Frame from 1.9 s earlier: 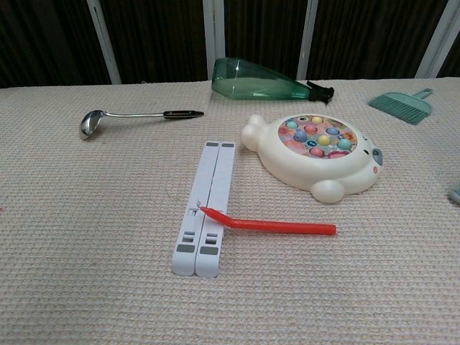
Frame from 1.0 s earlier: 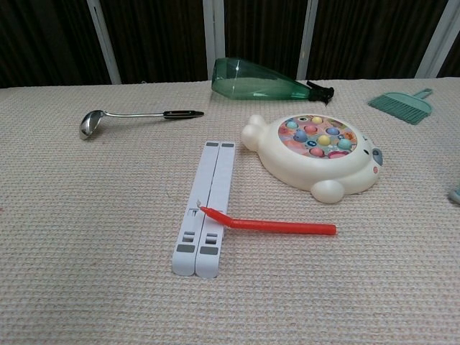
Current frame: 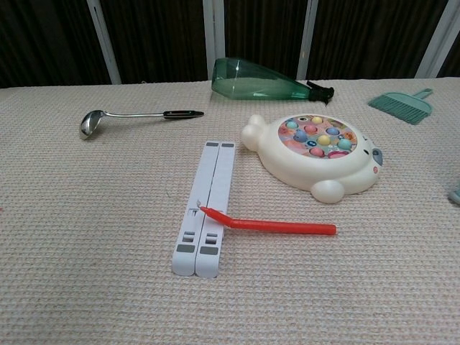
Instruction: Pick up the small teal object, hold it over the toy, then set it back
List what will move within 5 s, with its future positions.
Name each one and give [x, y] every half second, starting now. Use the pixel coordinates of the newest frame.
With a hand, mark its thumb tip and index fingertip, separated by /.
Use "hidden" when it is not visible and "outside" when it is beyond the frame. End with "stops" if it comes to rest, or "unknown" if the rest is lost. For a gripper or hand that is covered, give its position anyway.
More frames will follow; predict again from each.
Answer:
teal toy hammer: [456, 195] [456, 196] [456, 196] [456, 195] [455, 184] [448, 142] [394, 105] [359, 119] [355, 111] [344, 113] [336, 118]
five-fingered robot hand: outside outside outside outside outside [454, 156]/[459, 144] [400, 111]/[395, 98] [367, 121]/[359, 111] [363, 115]/[356, 105] [352, 117]/[346, 107] [345, 121]/[338, 110]

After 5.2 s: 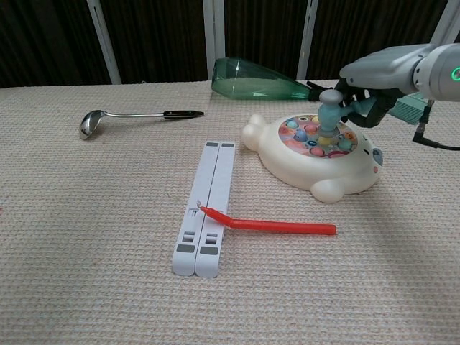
teal toy hammer: [340, 112] [408, 106] [441, 132] [446, 148] [448, 152] [449, 159] [448, 160] [447, 155] [446, 150] stops
five-fingered robot hand: [350, 116]/[343, 105] [418, 112]/[411, 101] [457, 141]/[453, 128] [455, 159]/[458, 147] [457, 164]/[459, 153] [459, 168]/[457, 152] [459, 164]/[453, 147] [459, 159]/[449, 142] [459, 156]/[446, 138] outside outside

